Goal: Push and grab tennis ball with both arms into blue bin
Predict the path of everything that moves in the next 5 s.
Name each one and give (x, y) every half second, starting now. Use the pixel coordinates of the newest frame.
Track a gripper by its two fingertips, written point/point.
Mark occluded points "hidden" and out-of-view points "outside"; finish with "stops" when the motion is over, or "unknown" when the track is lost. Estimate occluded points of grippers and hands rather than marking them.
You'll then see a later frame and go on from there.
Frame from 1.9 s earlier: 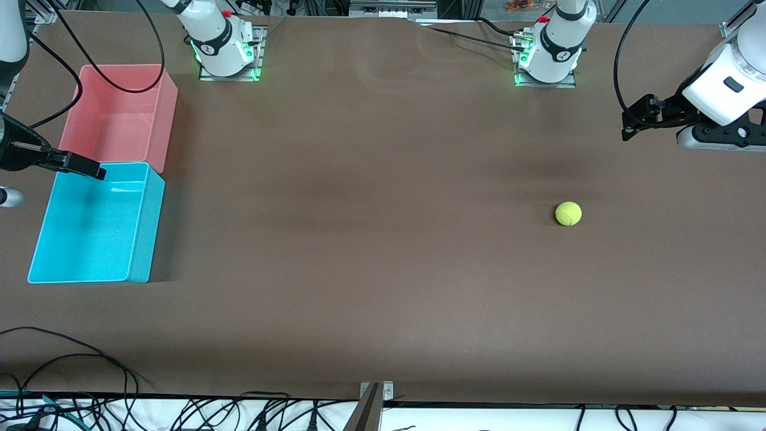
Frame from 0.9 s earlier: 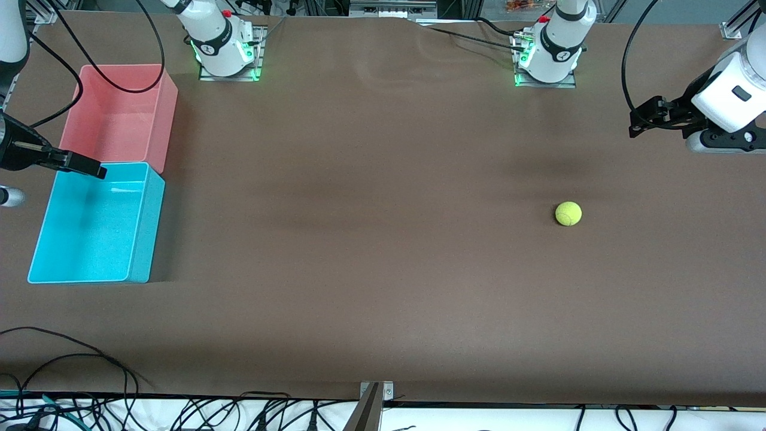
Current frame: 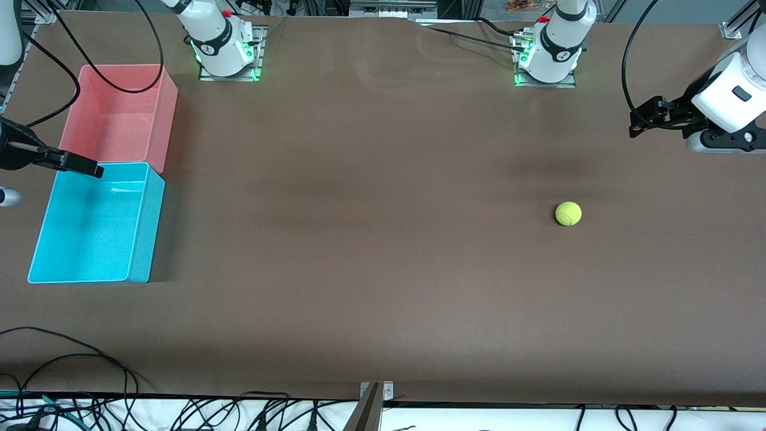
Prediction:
robot's left gripper: (633, 132)/(681, 133) (633, 132)/(681, 133) (630, 133)/(678, 134) (622, 145)/(666, 145) (612, 163)/(654, 163) (597, 179)/(636, 180) (587, 187)/(624, 186) (577, 189)/(612, 189) (576, 179)/(600, 188) (591, 184)/(594, 187) (598, 195)/(600, 199)

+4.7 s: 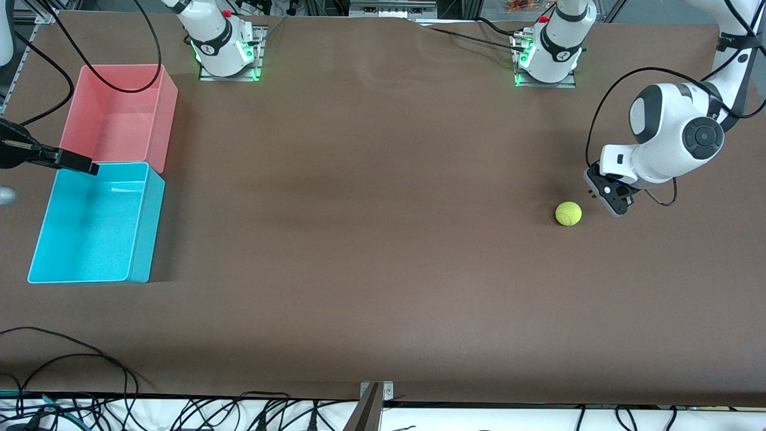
yellow tennis ball: (569, 213) (569, 213) (569, 213) (569, 213) (569, 213) (532, 217) (495, 221) (454, 226) (403, 238) (362, 252) (333, 266)
robot's left gripper: (593, 190)/(596, 194) (599, 198)/(601, 203) (601, 204)/(602, 208) (596, 205)/(598, 209) (592, 206)/(593, 210) (579, 210)/(580, 214) (536, 209)/(537, 214) (539, 210)/(541, 215) stops
robot's right gripper: (53, 162)/(95, 170) (54, 163)/(95, 170) (54, 163)/(95, 170) (54, 163)/(96, 170) (55, 163)/(96, 170) (55, 163)/(96, 170) (57, 163)/(98, 170) (53, 163)/(94, 170) (54, 164)/(94, 170) (76, 173)/(116, 176) (145, 210)/(181, 212)

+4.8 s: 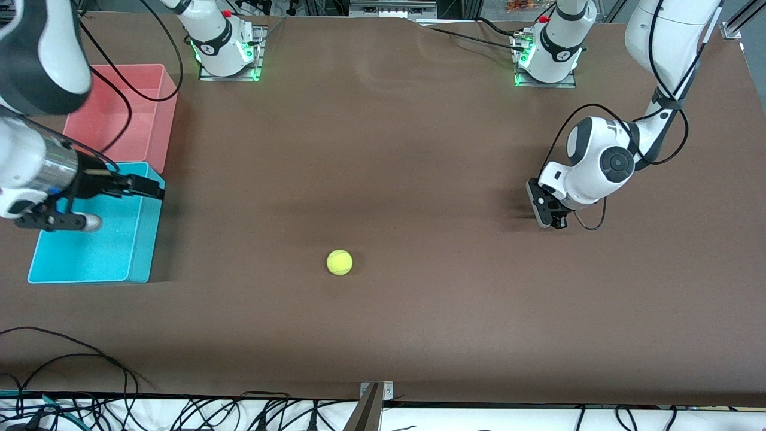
yellow tennis ball: (340, 262) (319, 273) (311, 280) (310, 283) (309, 286) (309, 286) (307, 288) (295, 284) (269, 273) (229, 259) (185, 239)
robot's left gripper: (539, 211)/(541, 216) (549, 209)/(554, 221) (568, 199)/(582, 226) (590, 177)/(609, 207) (600, 168)/(621, 199) (619, 167)/(645, 197) (638, 154)/(671, 185) (659, 115)/(701, 143) (653, 82)/(703, 101) (643, 91)/(694, 103) (641, 96)/(692, 106)
robot's right gripper: (122, 193)/(161, 195) (193, 238)/(227, 241) (225, 270)/(257, 273) (270, 281)/(301, 283) (289, 283)/(319, 284) (296, 286)/(326, 286) (298, 289)/(319, 287) (290, 285)/(311, 284) (257, 273)/(280, 270) (218, 259)/(242, 252) (174, 243)/(197, 234)

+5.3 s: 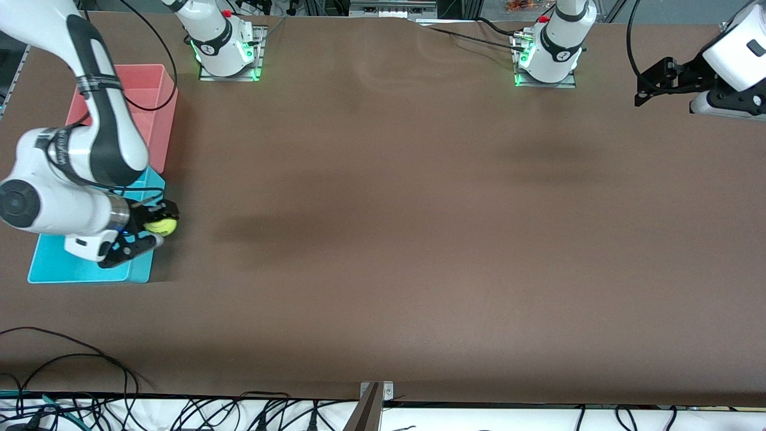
yellow tennis ball: (162, 223) (109, 215) (113, 215) (101, 207) (115, 203) (133, 199) (139, 195) stops
robot's left gripper: (638, 101)/(688, 108) (640, 113)/(689, 117) (634, 119)/(680, 121) stops
robot's right gripper: (154, 227)/(176, 217) (104, 220)/(124, 209) (109, 220)/(127, 208) (99, 211)/(115, 200) (98, 211)/(120, 196) (88, 214)/(112, 197) (75, 215)/(102, 198) (67, 210)/(98, 192) (65, 193)/(100, 172) (74, 188)/(116, 167) (40, 178)/(85, 166)

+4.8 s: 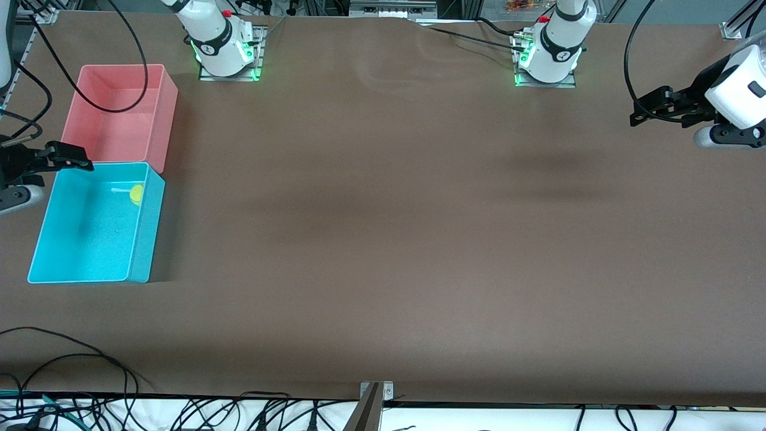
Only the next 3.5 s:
robot's right gripper: (45, 181)/(90, 166) (53, 164)/(95, 161) (46, 168)/(90, 169) (52, 162)/(96, 161) (25, 149)/(71, 151) (24, 145)/(71, 146) (29, 143)/(77, 144) (29, 142)/(77, 144)

